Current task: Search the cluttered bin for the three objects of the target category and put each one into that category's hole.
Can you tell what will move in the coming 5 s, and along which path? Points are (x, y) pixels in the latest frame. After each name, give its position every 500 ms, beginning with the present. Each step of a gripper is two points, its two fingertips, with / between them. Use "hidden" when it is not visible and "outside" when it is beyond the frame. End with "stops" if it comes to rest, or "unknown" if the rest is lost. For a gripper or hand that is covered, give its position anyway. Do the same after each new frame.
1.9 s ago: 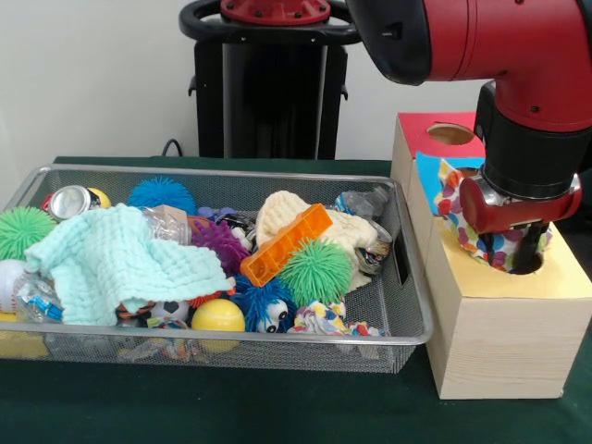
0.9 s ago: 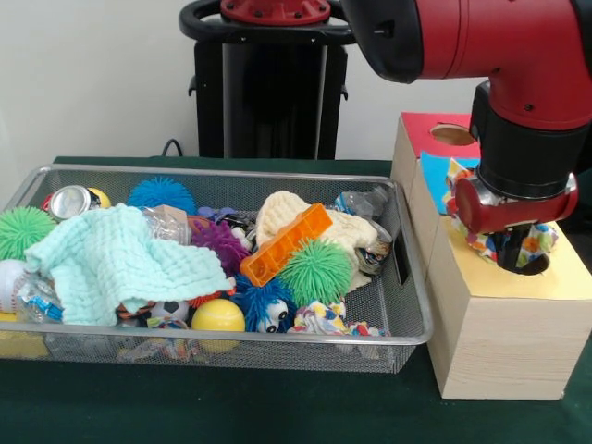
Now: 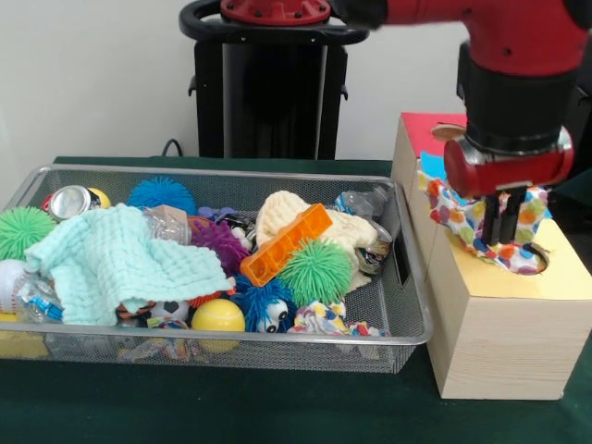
polka dot cloth: (489, 222) (489, 222) (489, 222) (489, 222) (482, 225) (482, 234) (492, 265) (506, 275) (507, 259) (506, 229) (511, 236)
gripper: (491, 242)/(491, 242) (468, 203)/(468, 203) (490, 213)/(490, 213) (484, 224)/(484, 224) (448, 218)/(448, 218) (456, 236)/(456, 236) (502, 291)/(502, 291) (505, 301)/(505, 301) (494, 274)/(494, 274) (482, 235)/(482, 235) (508, 246)/(508, 246)

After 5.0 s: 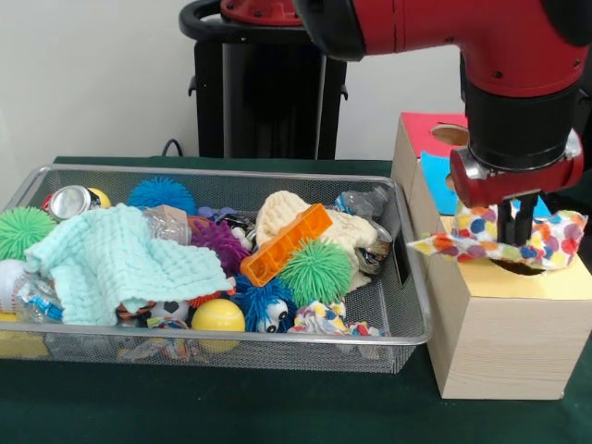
polka dot cloth: (511, 236) (522, 249) (522, 230) (520, 227) (521, 230) (521, 230) (521, 230) (521, 230) (521, 230) (533, 248) (525, 254)
gripper: (508, 246)/(508, 246) (533, 277)/(533, 277) (525, 245)/(525, 245) (501, 211)/(501, 211) (507, 219)/(507, 219) (507, 219)/(507, 219) (507, 219)/(507, 219) (506, 219)/(506, 219) (506, 218)/(506, 218) (510, 239)/(510, 239) (507, 239)/(507, 239)

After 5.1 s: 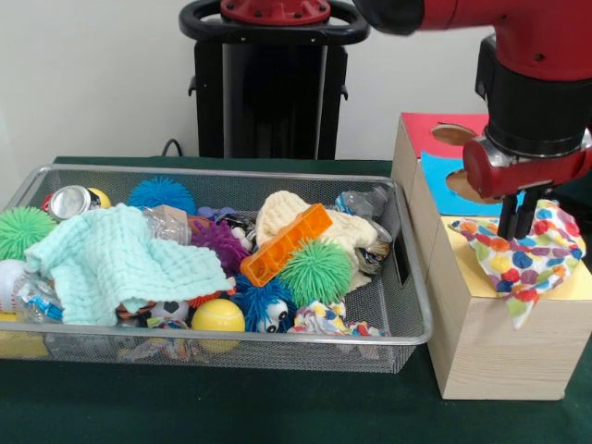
polka dot cloth: (524, 254) (522, 250) (522, 249) (522, 249) (522, 250) (526, 253) (527, 252) (529, 244) (531, 241) (541, 257) (539, 266)
gripper: (511, 246)/(511, 246) (505, 232)/(505, 232) (502, 221)/(502, 221) (502, 222)/(502, 222) (495, 223)/(495, 223) (490, 251)/(490, 251) (498, 270)/(498, 270) (498, 269)/(498, 269) (495, 246)/(495, 246) (501, 236)/(501, 236) (525, 295)/(525, 295)

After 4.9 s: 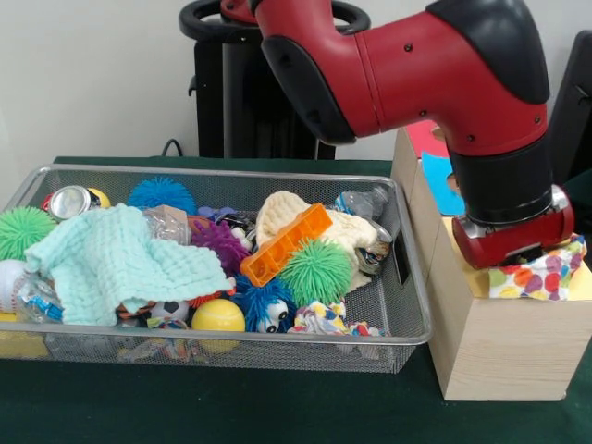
polka dot cloth: (538, 268) (541, 258) (542, 260) (541, 259) (541, 257) (541, 255) (538, 256) (539, 257) (541, 259) (544, 259) (547, 260)
gripper: (525, 305)/(525, 305) (512, 290)/(512, 290) (496, 278)/(496, 278) (487, 280)/(487, 280) (487, 272)/(487, 272) (493, 268)/(493, 268) (492, 268)/(492, 268) (494, 270)/(494, 270) (502, 275)/(502, 275) (502, 274)/(502, 274) (508, 271)/(508, 271)

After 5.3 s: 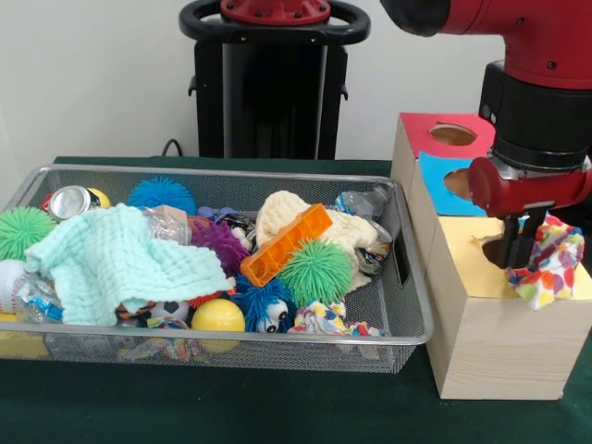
gripper: (507, 267)/(507, 267) (485, 266)/(485, 266) (472, 264)/(472, 264) (455, 267)/(455, 267) (470, 267)/(470, 267) (493, 236)/(493, 236) (526, 209)/(526, 209) (545, 230)/(545, 230) (531, 266)/(531, 266) (554, 276)/(511, 283) (567, 273)/(520, 282)

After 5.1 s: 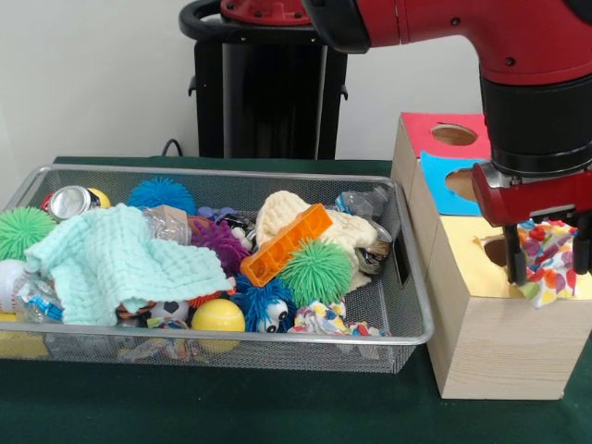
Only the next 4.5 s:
polka dot cloth: (546, 255) (545, 255) (549, 262) (556, 269) (558, 273) (561, 266) (560, 263) (551, 254) (532, 241) (517, 233)
gripper: (567, 273)/(520, 282) (559, 268)/(514, 278) (574, 268)/(529, 279) (590, 274)/(545, 287) (588, 279)/(544, 291) (585, 273)/(552, 282) (566, 274)/(566, 274) (567, 271)/(567, 271) (552, 252)/(552, 252) (535, 244)/(535, 244)

